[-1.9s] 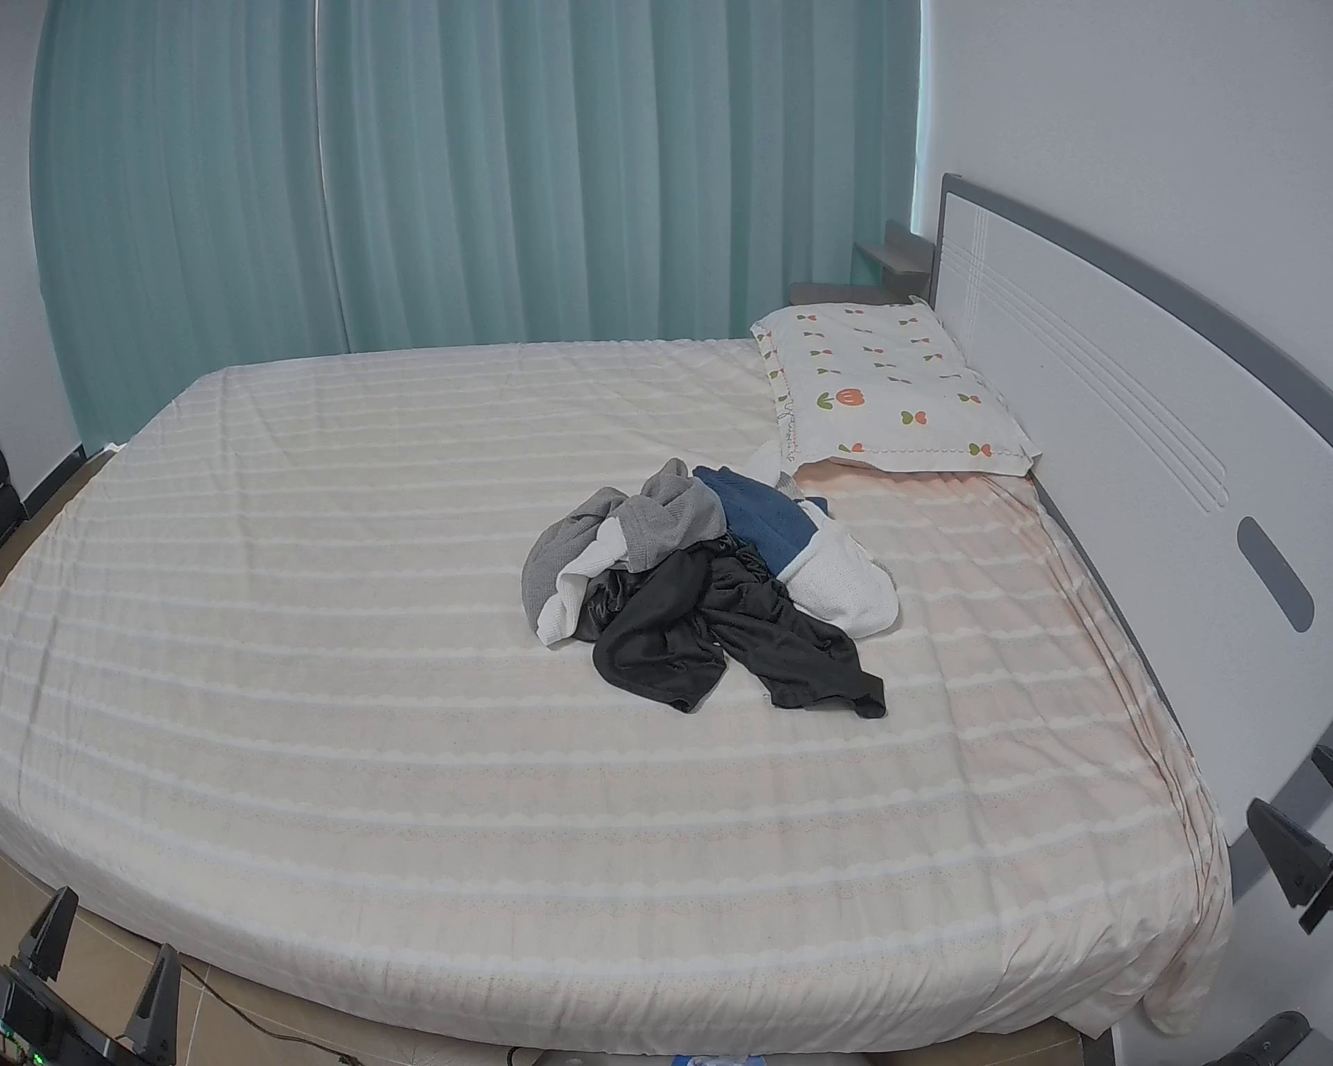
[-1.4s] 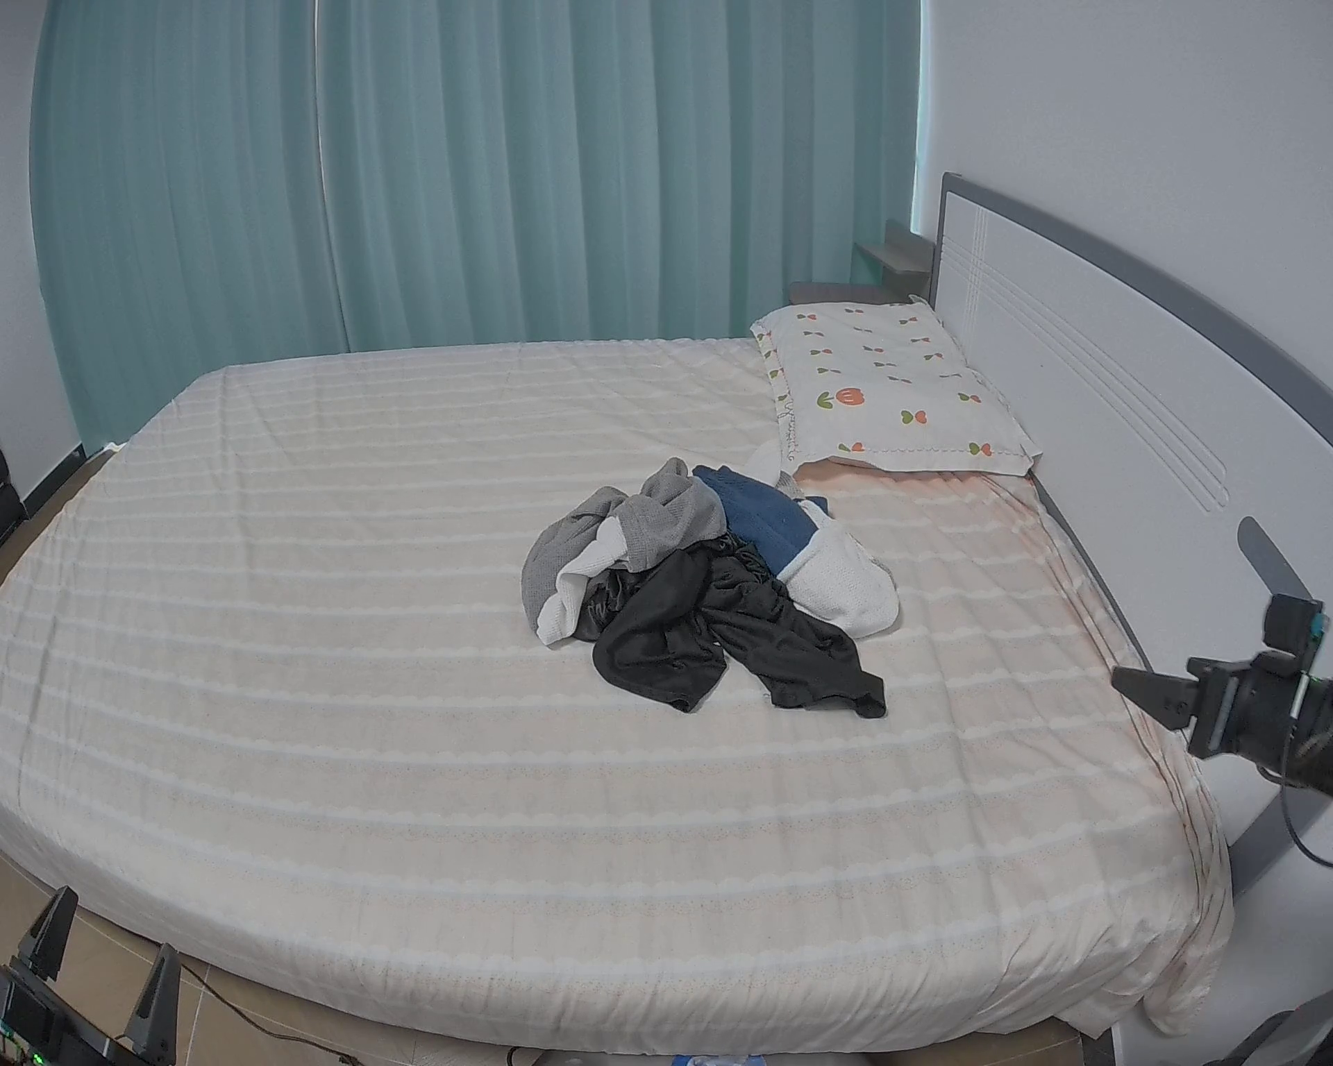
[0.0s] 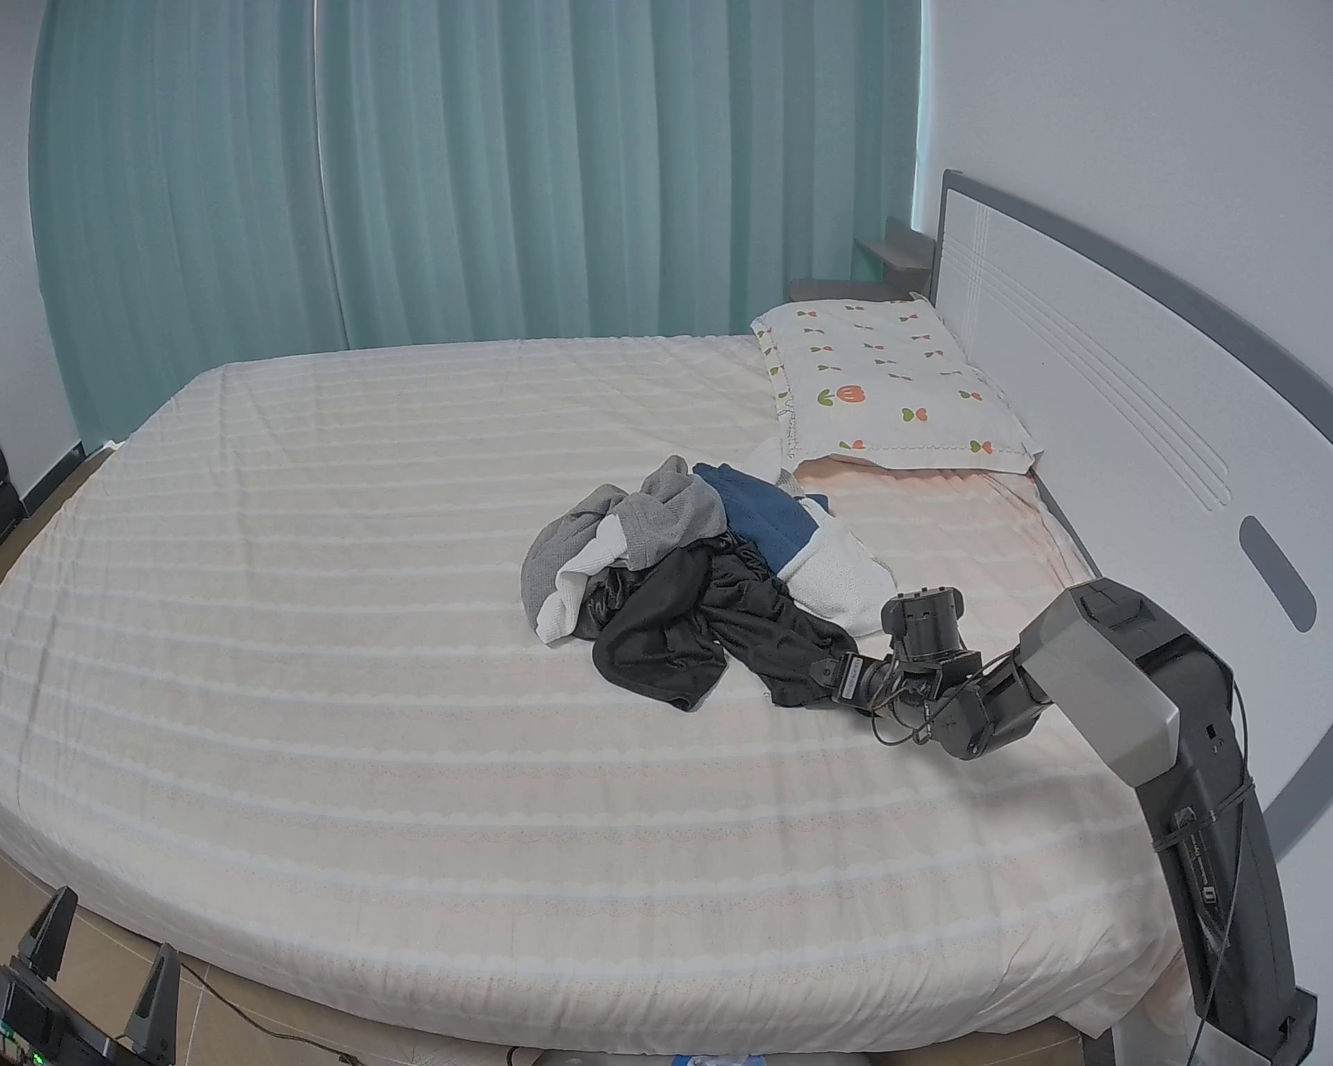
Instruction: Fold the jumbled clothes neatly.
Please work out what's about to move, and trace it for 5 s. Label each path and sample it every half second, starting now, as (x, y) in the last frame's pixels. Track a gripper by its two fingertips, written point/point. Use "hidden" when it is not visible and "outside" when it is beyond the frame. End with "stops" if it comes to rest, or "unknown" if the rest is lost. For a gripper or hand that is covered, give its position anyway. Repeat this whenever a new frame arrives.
black T-shirt: (727, 631) (725, 629) (731, 631) (753, 649) (780, 671) (785, 681) (786, 697) (787, 712) (817, 690) (841, 655) (834, 679)
robot's left gripper: (72, 890)/(167, 946) (72, 890)/(167, 946) (70, 889)/(165, 944) (19, 815)/(102, 883) (132, 722)/(228, 771) (359, 727)/(470, 763) (595, 777)/(714, 821) (622, 732)/(746, 736) (584, 691)/(693, 677) (582, 678)/(676, 658) (614, 696)/(635, 691)
robot's right gripper: (819, 661)/(890, 681) (835, 673)/(840, 675) (849, 677)/(854, 679) (906, 719)/(910, 722) (936, 684)/(940, 687) (916, 642)/(920, 645) (920, 613)/(923, 616) (914, 648)/(916, 649) (946, 604)/(947, 605) (987, 424)/(988, 428) (965, 475)/(968, 478)

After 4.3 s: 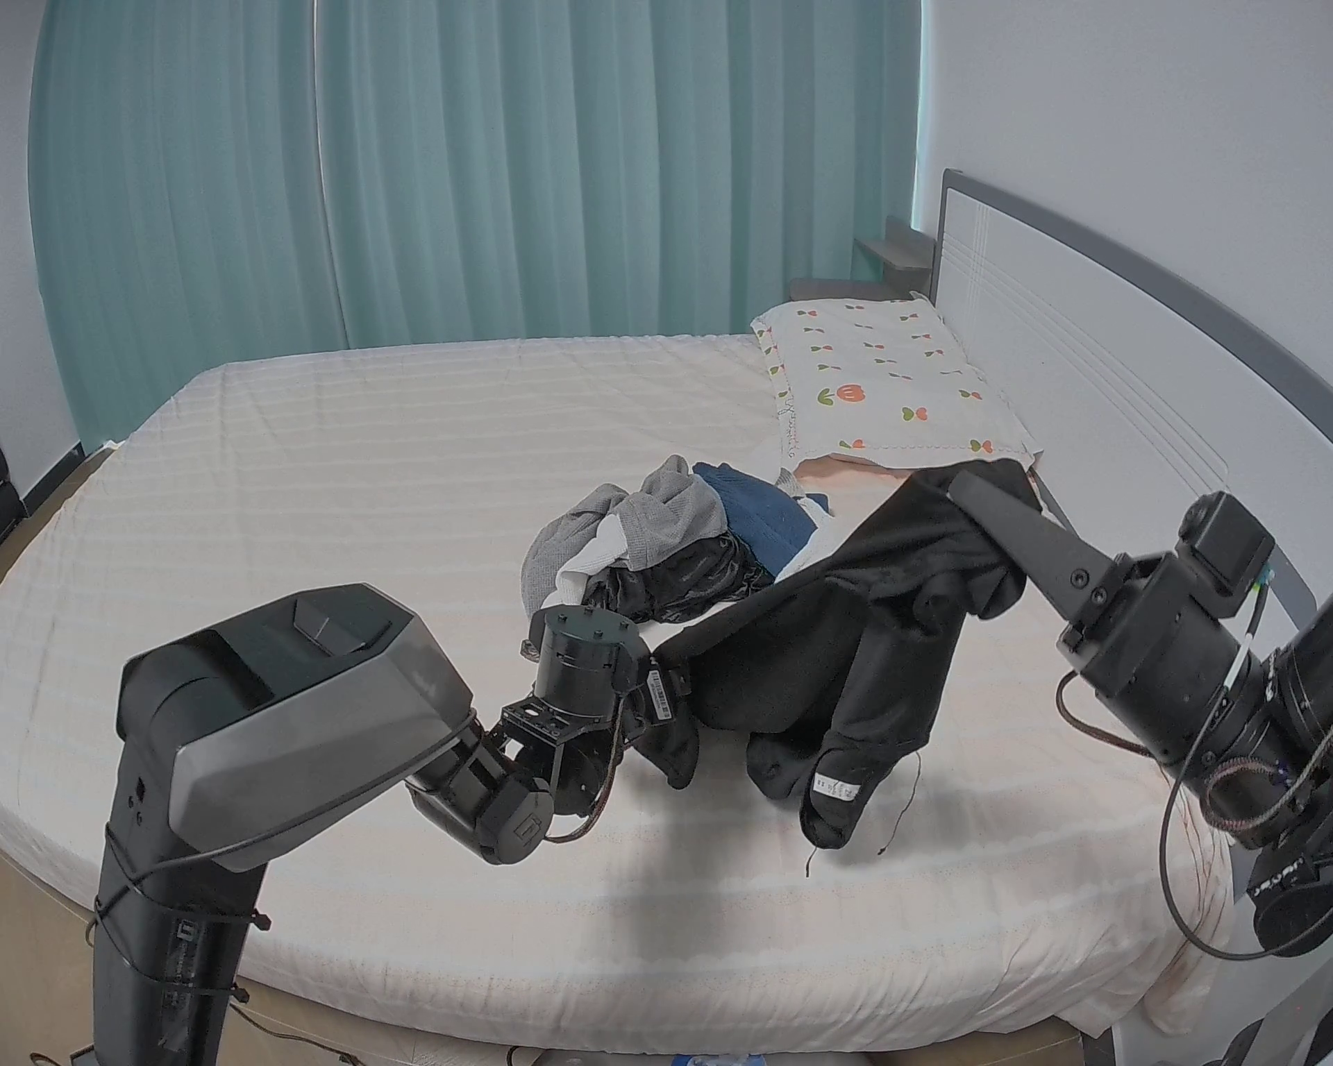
black T-shirt: (837, 650) (846, 664) (817, 702) (781, 735) (749, 749) (740, 748) (733, 747) (734, 743) (738, 733) stops
robot's left gripper: (575, 672)/(673, 651) (589, 693)/(673, 676) (595, 717)/(602, 715) (555, 696)/(563, 692) (517, 710)/(523, 705) (508, 734)/(514, 730) (514, 737)/(520, 731) (507, 725)/(513, 719) (498, 709)/(503, 703) stops
robot's right gripper: (975, 472)/(976, 475) (970, 452)/(972, 456) (968, 504)/(971, 507) (947, 571)/(951, 574) (973, 566)/(977, 569) (976, 580)/(980, 583) (975, 587)/(979, 590) (983, 580)/(987, 583) (980, 564)/(984, 567) (984, 545)/(988, 549) (986, 540)/(991, 544)

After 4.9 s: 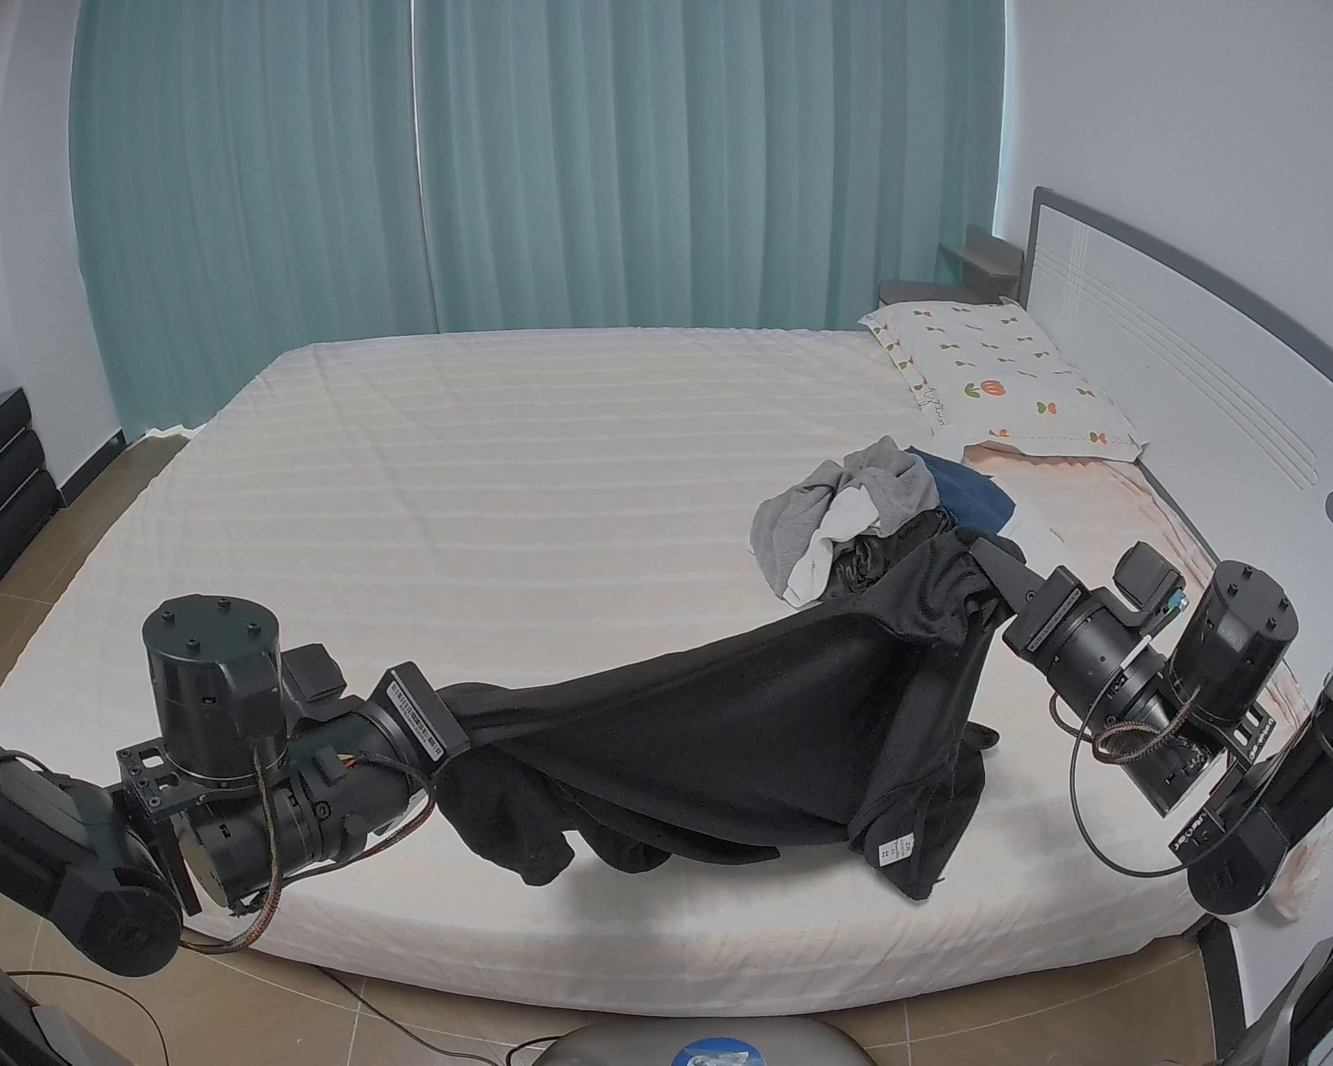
black T-shirt: (748, 733) (748, 737) (746, 750) (746, 743) (753, 688) (771, 636) (771, 641) (736, 673) (730, 698) (724, 723) (716, 750)
robot's left gripper: (492, 705)/(498, 699) (490, 700)/(496, 694) (491, 706)/(496, 700) (492, 708)/(497, 702) (480, 684)/(485, 678) (398, 586)/(402, 578) (404, 590)/(409, 582) (432, 589)/(437, 581) (465, 603)/(470, 597) (519, 606)/(523, 600) (515, 650)/(551, 594)
robot's right gripper: (987, 540)/(991, 544) (983, 541)/(987, 544) (981, 548)/(985, 552) (986, 563)/(990, 566) (1073, 477)/(1076, 481) (1245, 300)/(1244, 307) (1131, 269)/(1133, 276) (1009, 301)/(1014, 306) (967, 311)/(972, 315) (903, 413)/(908, 415) (848, 529)/(917, 555)

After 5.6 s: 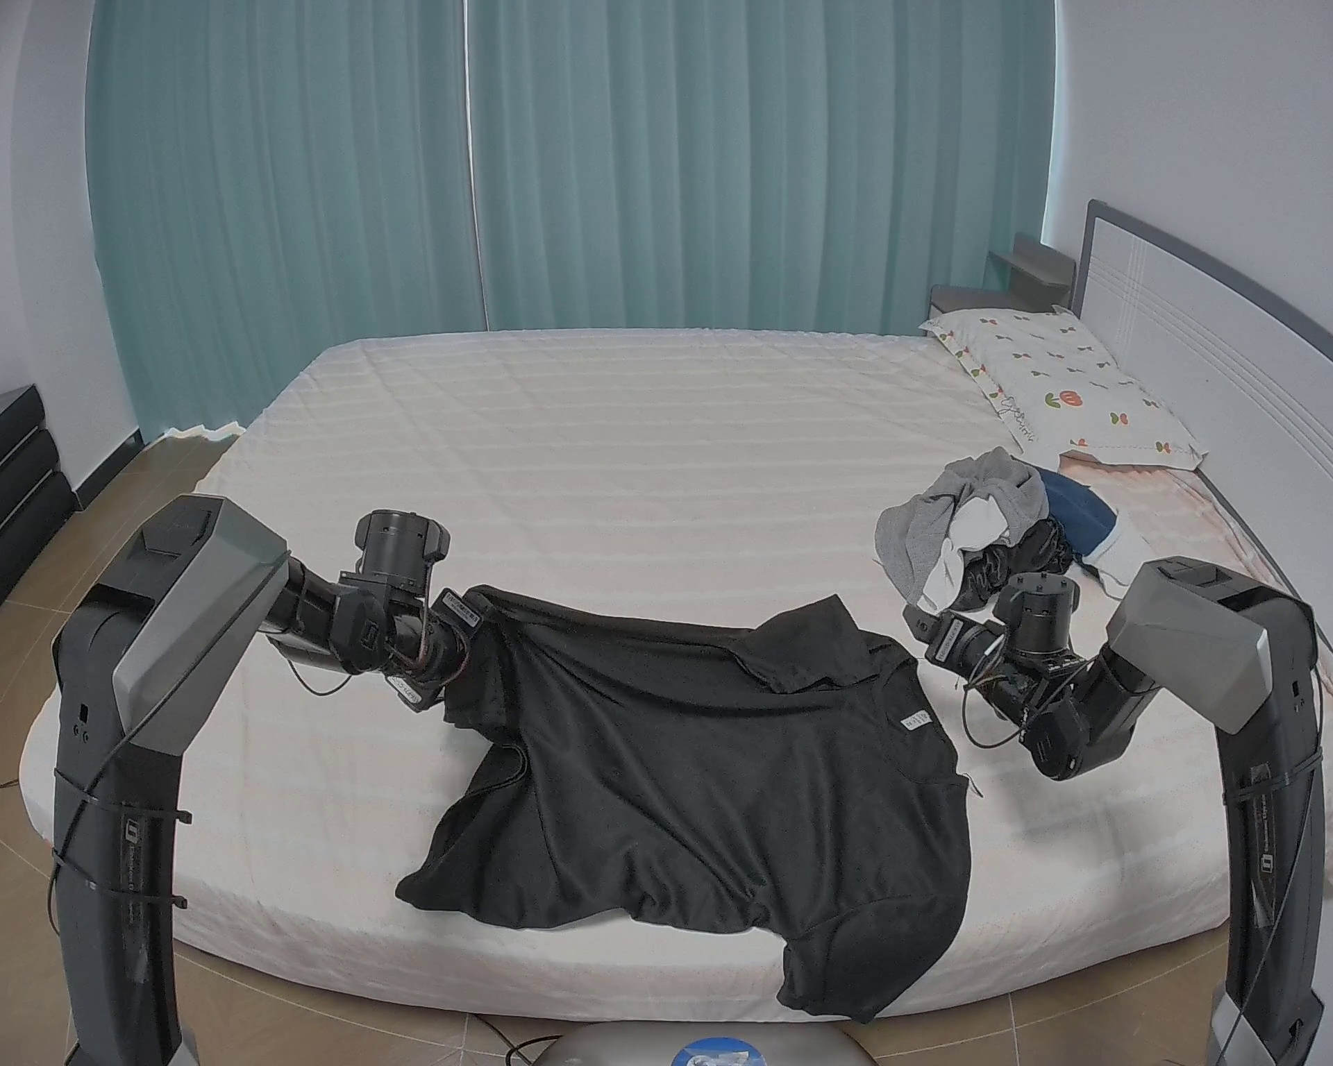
black T-shirt: (706, 783) (702, 775) (704, 785) (704, 785) (704, 785) (704, 780) (704, 758) (704, 746) stops
robot's left gripper: (446, 689)/(496, 619) (451, 643)/(492, 562) (431, 583)/(458, 498) (430, 709)/(467, 625) (442, 787)/(488, 707) (408, 837)/(475, 781) (402, 846)/(471, 792) (398, 859)/(473, 814) (414, 841)/(481, 801) (431, 832)/(436, 830) (427, 838)/(432, 836)
robot's right gripper: (912, 604)/(978, 633) (930, 686)/(992, 716) (924, 735)/(986, 761) (926, 762)/(984, 792) (941, 787)/(997, 819) (946, 831)/(1003, 860) (943, 838)/(1001, 865) (929, 829)/(987, 855) (912, 823)/(971, 848) (899, 821)/(959, 843) (905, 812)/(960, 832)

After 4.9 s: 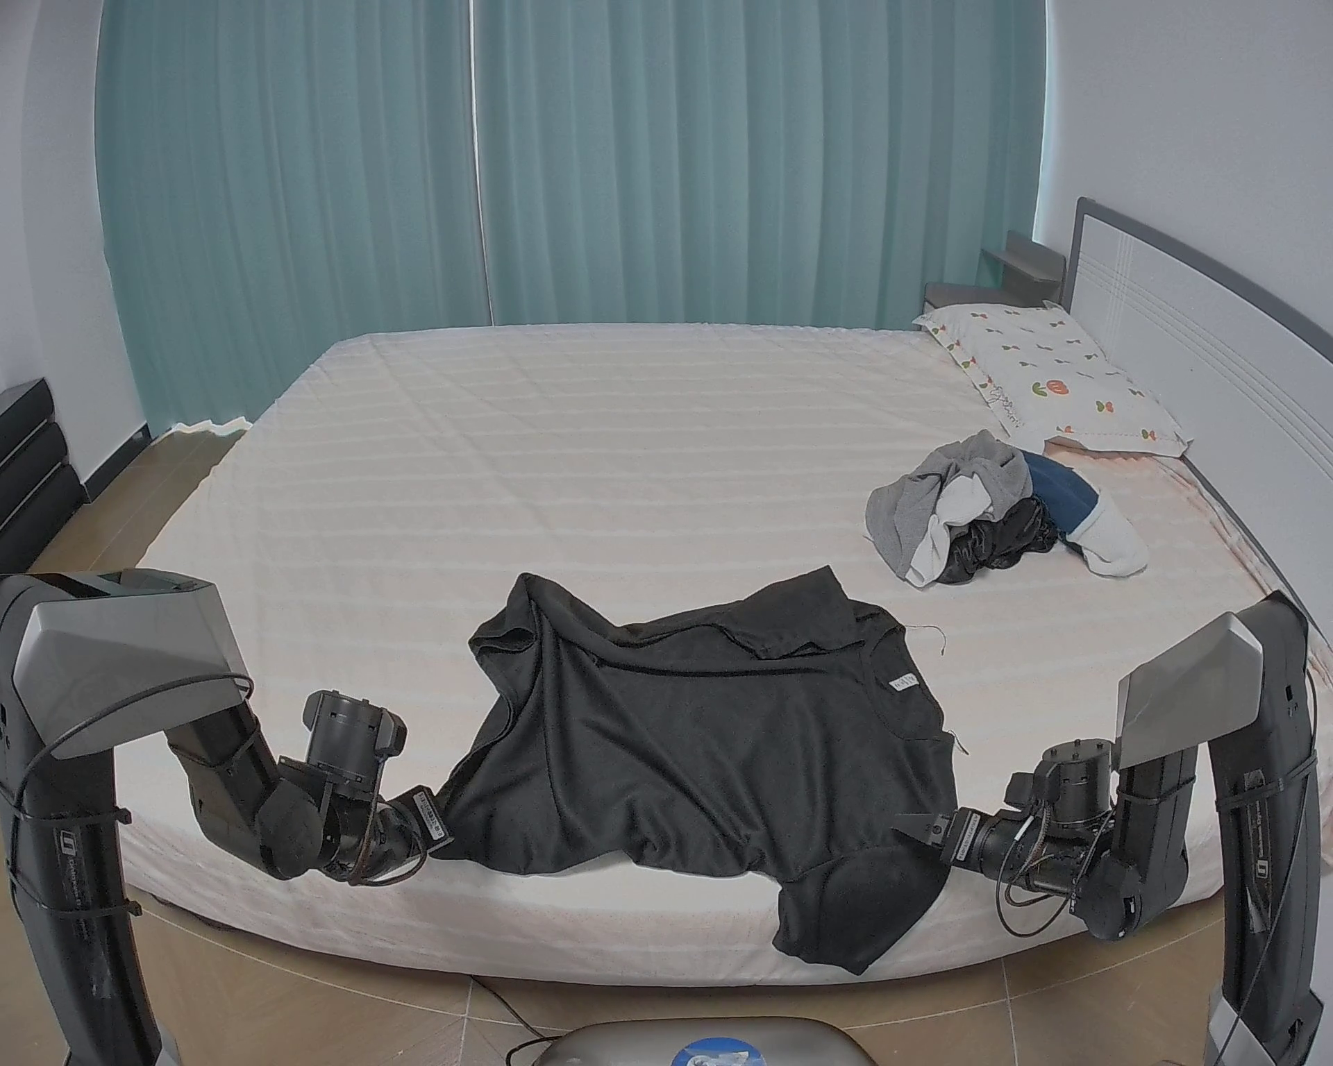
black T-shirt: (704, 743) (707, 747) (708, 751) (708, 755) (708, 758) (709, 793) (710, 824) (710, 829) (710, 829) (708, 827) (701, 822)
robot's left gripper: (428, 839)/(433, 837) (421, 855)/(426, 853) (405, 893)/(410, 891) (391, 888)/(410, 883) (363, 855)/(441, 818) (387, 813)/(451, 753) (390, 773)/(444, 703) (437, 707)/(492, 642) (456, 739)/(515, 680) (463, 730)/(524, 678) (451, 672)/(455, 669)
robot's right gripper: (902, 812)/(961, 833) (953, 817)/(956, 818) (1003, 800)/(1006, 802) (994, 809)/(1006, 813) (986, 761)/(1035, 795) (990, 718)/(1025, 770) (982, 729)/(1018, 780) (982, 732)/(1017, 782) (975, 740)/(1013, 789) stops

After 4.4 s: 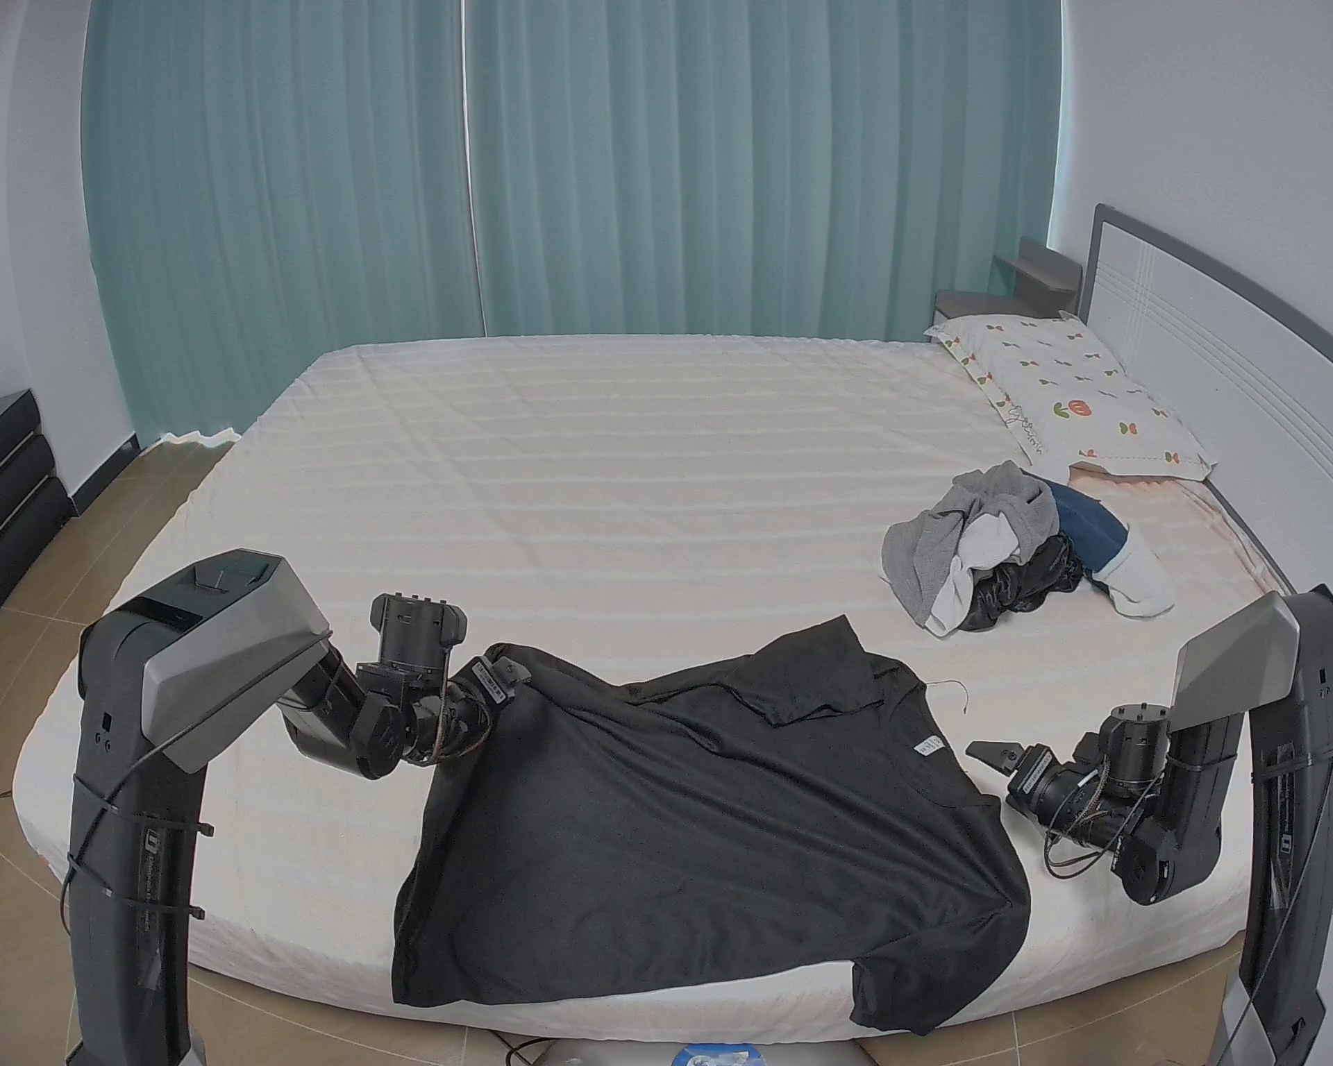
black T-shirt: (710, 829) (703, 823) (696, 817) (688, 813) (683, 813) (683, 814) (683, 814) (683, 814) (683, 813) (686, 806) (689, 799)
robot's left gripper: (462, 728)/(524, 675) (467, 689)/(471, 686) (415, 619)/(417, 615) (384, 583)/(386, 579) (386, 626)/(403, 598) (394, 659)/(419, 586) (389, 655)/(405, 575) (395, 663)/(413, 583) stops
robot's right gripper: (974, 742)/(1012, 791) (974, 742)/(1012, 791) (974, 742)/(1012, 791) (974, 742)/(1011, 791) (974, 742)/(1011, 791) (974, 734)/(1011, 782) (915, 666)/(967, 710) (831, 643)/(891, 679) (820, 654)/(860, 675) (862, 562)/(865, 565) (885, 571)/(906, 585)

